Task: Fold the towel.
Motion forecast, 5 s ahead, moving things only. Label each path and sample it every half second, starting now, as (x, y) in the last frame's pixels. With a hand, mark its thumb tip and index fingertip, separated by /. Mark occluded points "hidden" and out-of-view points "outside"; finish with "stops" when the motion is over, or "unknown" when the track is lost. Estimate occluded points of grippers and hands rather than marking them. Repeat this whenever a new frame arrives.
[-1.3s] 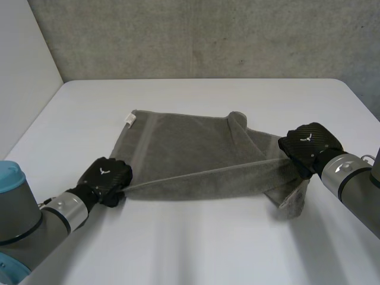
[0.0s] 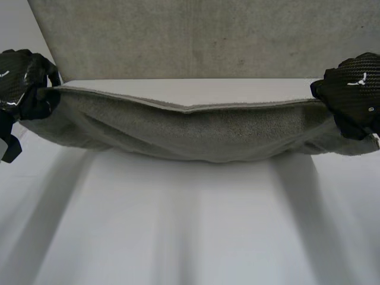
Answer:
gray towel: (196, 129) (196, 159) (198, 163) (198, 164) (198, 164) (236, 166) (273, 168) (251, 168) (228, 168) (227, 169) (246, 174)
left hand: (49, 106)/(58, 87) (90, 126)/(94, 115) (111, 136)/(115, 117) (109, 128)/(112, 96) (107, 145)/(106, 109) (105, 144)/(104, 108) (104, 143)/(102, 107) (103, 142)/(101, 106) (112, 146)/(112, 109) (138, 158)/(143, 121) (141, 159)/(148, 122)
right hand: (330, 110)/(315, 96) (294, 140)/(281, 130) (280, 139)/(267, 121) (292, 124)/(274, 88) (303, 178)/(286, 133) outside outside outside (224, 175)/(211, 149) (288, 199)/(275, 165) (309, 195)/(303, 178)

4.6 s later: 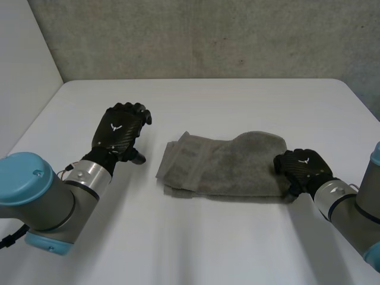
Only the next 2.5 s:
gray towel: (227, 169) (251, 176) (227, 178) (226, 180) (225, 182) (223, 184)
left hand: (143, 161)/(150, 123) (141, 159)/(147, 122) (141, 158)/(147, 120) (161, 173)/(164, 137) (180, 189)/(182, 154) (199, 204)/(199, 170)
right hand: (289, 199)/(278, 172) (315, 194)/(309, 180) (202, 198)/(192, 183) (217, 199)/(205, 174) (231, 201)/(218, 166) (246, 202)/(230, 157)

